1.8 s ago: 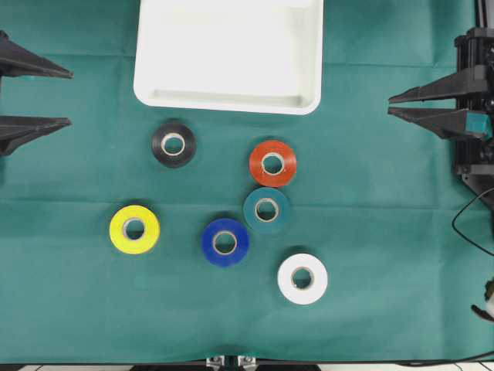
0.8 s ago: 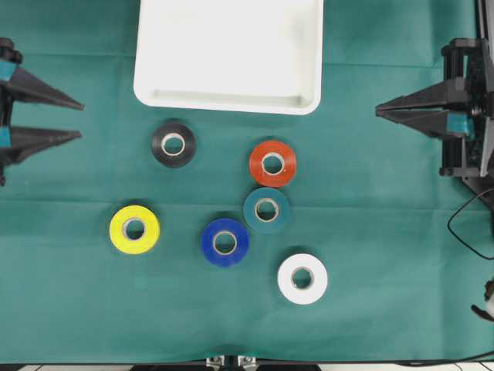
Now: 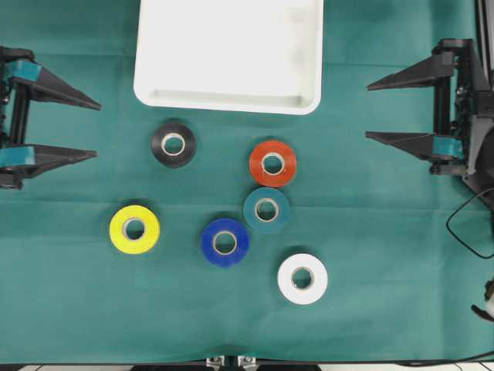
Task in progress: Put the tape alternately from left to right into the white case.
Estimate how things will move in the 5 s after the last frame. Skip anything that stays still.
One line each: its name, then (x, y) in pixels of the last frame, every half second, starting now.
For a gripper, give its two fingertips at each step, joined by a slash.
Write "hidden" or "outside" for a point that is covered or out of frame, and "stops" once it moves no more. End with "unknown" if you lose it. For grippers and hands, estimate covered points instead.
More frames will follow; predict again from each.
robot's left gripper: (99, 98)/(90, 163) (128, 111)/(122, 171) (140, 119)/(135, 176) (141, 119)/(137, 176) (141, 119)/(137, 176) (141, 119)/(136, 176) (141, 119)/(136, 176) (141, 119)/(137, 176) (156, 126)/(153, 180) stops
robot's right gripper: (371, 141)/(370, 84) (342, 147)/(342, 94) (331, 150)/(331, 99) (329, 151)/(330, 100) (317, 173)/(316, 125) (287, 198)/(284, 152) (268, 207)/(262, 162) (266, 213)/(258, 169) (263, 216)/(250, 173) (259, 219)/(243, 179) (253, 208)/(247, 192)

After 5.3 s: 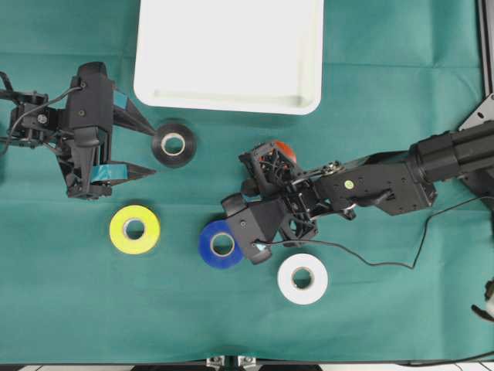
teal tape roll: hidden hidden hidden (253, 104) (269, 39) (279, 26) (288, 22) (289, 21) (286, 22) stops
robot's right gripper: (249, 207)/(243, 192) (247, 202)/(242, 187) (246, 188)/(242, 172) (250, 94)/(250, 77) (270, 27)/(274, 11) (280, 16)/(285, 1) (289, 13)/outside (287, 18)/outside (278, 27)/outside (271, 73)/(278, 33) (288, 126)/(289, 85)

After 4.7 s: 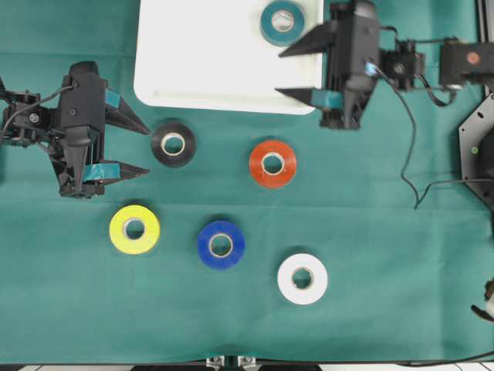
robot's left gripper: (149, 125)/(147, 179) (150, 125)/(148, 179) (150, 125)/(148, 179) (150, 125)/(148, 179) (153, 130)/(152, 182) (173, 139)/(173, 189) (176, 140)/(177, 188) (177, 137)/(180, 184) (179, 139)/(181, 182) (179, 156)/(179, 164) (178, 158)/(178, 163)
robot's right gripper: (278, 93)/(283, 53) (293, 147)/(291, 106) (301, 166)/(298, 126) (304, 168)/(300, 129) stops

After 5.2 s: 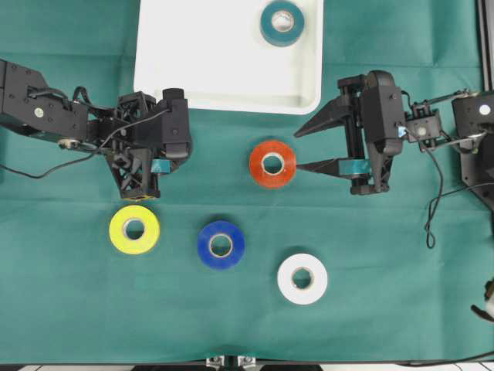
black tape roll: (171, 144) hidden (170, 139) (167, 94) (170, 44) (179, 17) (183, 13) (183, 16) stops
robot's left gripper: (178, 158)/(178, 162) (179, 159)/(179, 163) (172, 153)/(172, 157) (172, 113)/(172, 117) (174, 54)/(175, 58) (188, 23)/(189, 26) (188, 19)/(188, 23) outside/(191, 43) (183, 1)/(189, 42) (173, 23)/(176, 66) (167, 72)/(164, 116)

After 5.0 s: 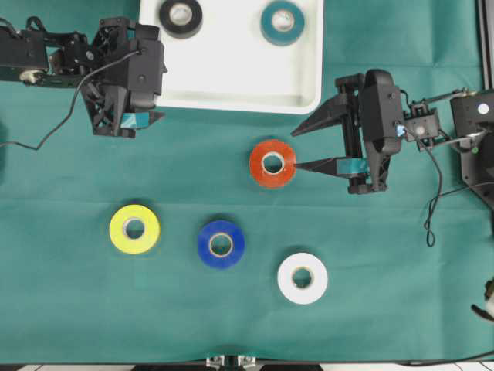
robot's left gripper: (168, 72)/(164, 115) (176, 113)/(169, 156) (179, 128)/(171, 172) stops
robot's right gripper: (299, 170)/(296, 132) (299, 170)/(296, 131) (299, 170)/(296, 132) (299, 170)/(296, 132) (297, 180)/(293, 143) (278, 188)/(277, 153) (272, 189)/(273, 155) (267, 197)/(269, 162) (273, 198)/(275, 162) (271, 196)/(273, 164) (266, 187)/(267, 173)

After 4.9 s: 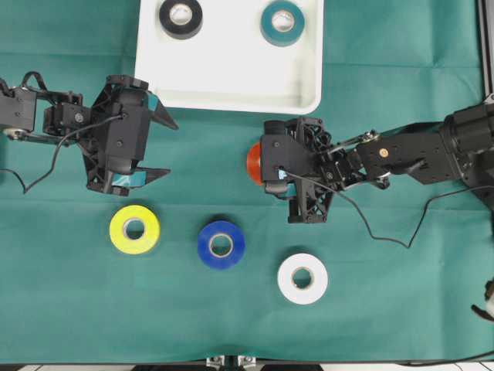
red tape roll: (269, 163) (247, 141) (224, 119) (201, 88) (187, 65) (187, 64) (188, 73) stops
robot's right gripper: (267, 187)/(268, 173) (256, 184)/(257, 169) (231, 159)/(232, 143) (200, 111)/(201, 96) (186, 88)/(188, 74) (186, 89)/(188, 73) (184, 98)/(189, 62) (195, 112)/(199, 75) (213, 158)/(212, 119) (230, 181)/(227, 143) (243, 186)/(239, 149)

